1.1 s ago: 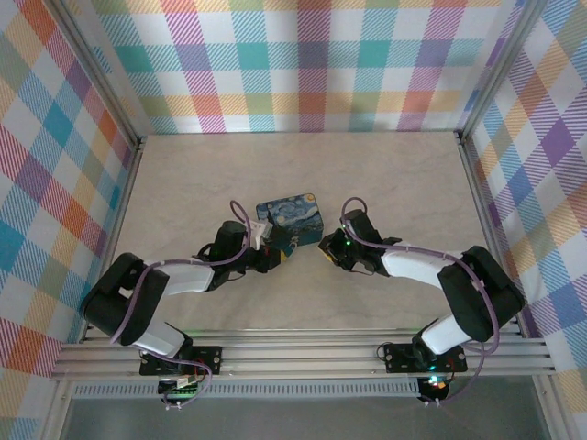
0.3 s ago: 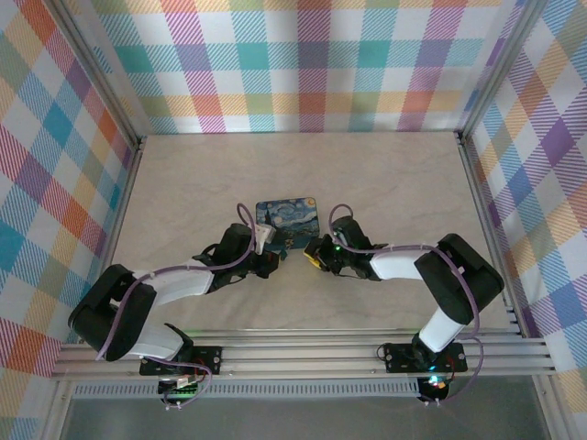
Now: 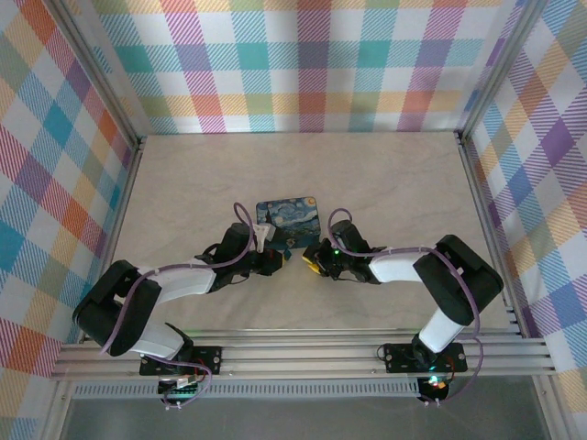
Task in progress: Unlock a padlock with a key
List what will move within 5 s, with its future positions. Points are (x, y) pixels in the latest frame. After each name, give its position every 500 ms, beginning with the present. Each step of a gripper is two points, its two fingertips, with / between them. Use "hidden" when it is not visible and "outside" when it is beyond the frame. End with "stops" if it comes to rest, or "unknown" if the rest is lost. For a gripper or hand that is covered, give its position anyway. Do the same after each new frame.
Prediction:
Starry Night tin box: (288, 223) (291, 221) (292, 219) (292, 217) (295, 219) (306, 227) (311, 226) (311, 223) (314, 225) (317, 229) (316, 232)
small blue padlock: (286, 253) (291, 252) (294, 251) (295, 249) (301, 249) (319, 250) (332, 244) (334, 240) (338, 240) (340, 245) (338, 250)
small silver key: hidden hidden hidden hidden hidden (318, 256) (332, 250) (334, 245) (339, 245) (341, 251) (339, 257)
robot's left gripper: (284, 257)/(284, 257) (291, 257)/(291, 257) (297, 255)/(297, 255) (299, 251)/(299, 251) (294, 253)/(301, 251) (285, 254)/(293, 254) (282, 250)/(291, 251) (276, 251)/(285, 252) (274, 252)/(283, 253) (274, 252)/(283, 253) (281, 252)/(289, 253)
robot's right gripper: (305, 251)/(310, 257) (299, 246)/(303, 253) (299, 243)/(302, 252) (299, 243)/(300, 246) (300, 243)/(301, 245) (326, 244)/(327, 245) (335, 240)/(336, 242) (338, 234)/(339, 235) (343, 233)/(344, 234) (349, 234)/(350, 235) (338, 253)/(339, 254)

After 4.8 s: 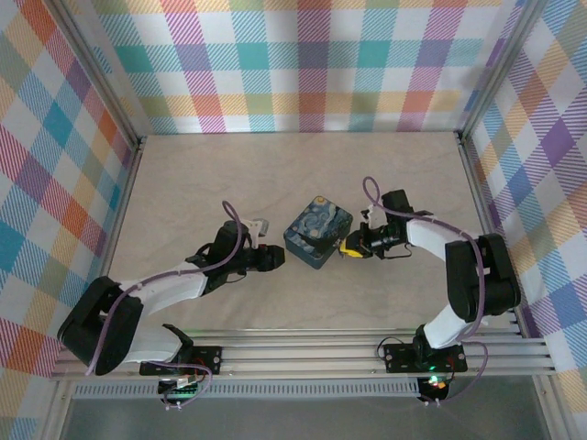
small blue padlock: (342, 247) (333, 254) hidden hidden hidden hidden hidden (257, 258) stops
small silver key: (343, 254) (334, 261) hidden hidden hidden hidden hidden (257, 263) (254, 266) stops
robot's left gripper: (278, 251)/(286, 253) (283, 252)/(291, 252) (284, 252)/(292, 252) (286, 248)/(294, 247) (276, 238)/(284, 236) (262, 236)/(270, 233) (232, 232)/(247, 227) (181, 241)/(211, 228) (181, 236)/(212, 225) (186, 220)/(218, 215) (183, 227)/(216, 226)
robot's right gripper: (344, 247)/(345, 248) (332, 255)/(333, 255) (335, 247)/(336, 247) (327, 256)/(328, 255) (314, 250)/(315, 248) (302, 245)/(303, 244) (289, 243)/(290, 242) (251, 242)/(253, 241) (246, 234)/(271, 217) (341, 195)/(376, 191) (400, 216)/(435, 219)

